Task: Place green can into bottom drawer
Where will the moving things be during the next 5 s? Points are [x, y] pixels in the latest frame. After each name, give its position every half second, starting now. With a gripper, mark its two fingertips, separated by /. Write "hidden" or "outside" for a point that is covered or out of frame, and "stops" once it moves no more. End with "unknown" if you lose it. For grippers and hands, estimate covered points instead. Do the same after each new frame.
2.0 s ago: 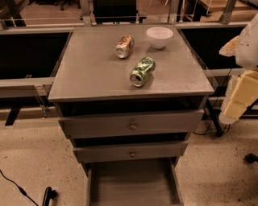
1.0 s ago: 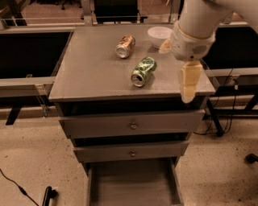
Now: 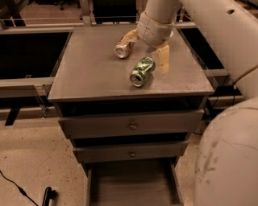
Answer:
green can: [143, 72] [143, 72] [143, 72] [142, 72] [149, 70] [161, 69] [175, 86] [181, 113] [179, 124] [178, 125] [176, 126]
robot gripper: [121, 44]/[164, 74] [116, 51]/[158, 78] [120, 65]/[156, 82] [128, 73]/[150, 84] [135, 71]/[152, 82] [145, 64]/[160, 81] [159, 76]/[169, 96] [169, 100]/[172, 118] [170, 109]/[169, 126] stops

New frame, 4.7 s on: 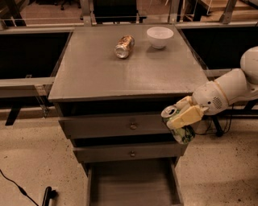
green can: [178, 125] [174, 127] [171, 127] [171, 129] [170, 133] [169, 138] [168, 139] [166, 159] [161, 178] [155, 177] [138, 176]
robot gripper: [169, 110]/[168, 126] [170, 111]/[169, 128] [169, 111]/[166, 129] [170, 113]/[167, 131] [169, 119]/[167, 136] [167, 124]/[168, 142] [166, 126]/[168, 144] [162, 146]/[163, 164] [156, 165]/[158, 185] [151, 165]/[152, 185] [135, 165]/[135, 183]

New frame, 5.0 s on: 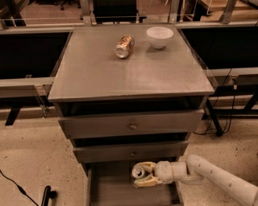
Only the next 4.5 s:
green can: [138, 176] [129, 178] [127, 177] [124, 177] [123, 178] [121, 180] [122, 181] [120, 183] [116, 190] [112, 196]
robot gripper: [135, 165]/[135, 183] [127, 168]/[125, 184] [125, 167]/[123, 183] [123, 168]/[120, 183] [121, 169]/[118, 184] [120, 171]/[117, 186] [121, 172]/[117, 186] [121, 171]/[117, 189] [125, 169]/[120, 196] [129, 166]/[123, 203]

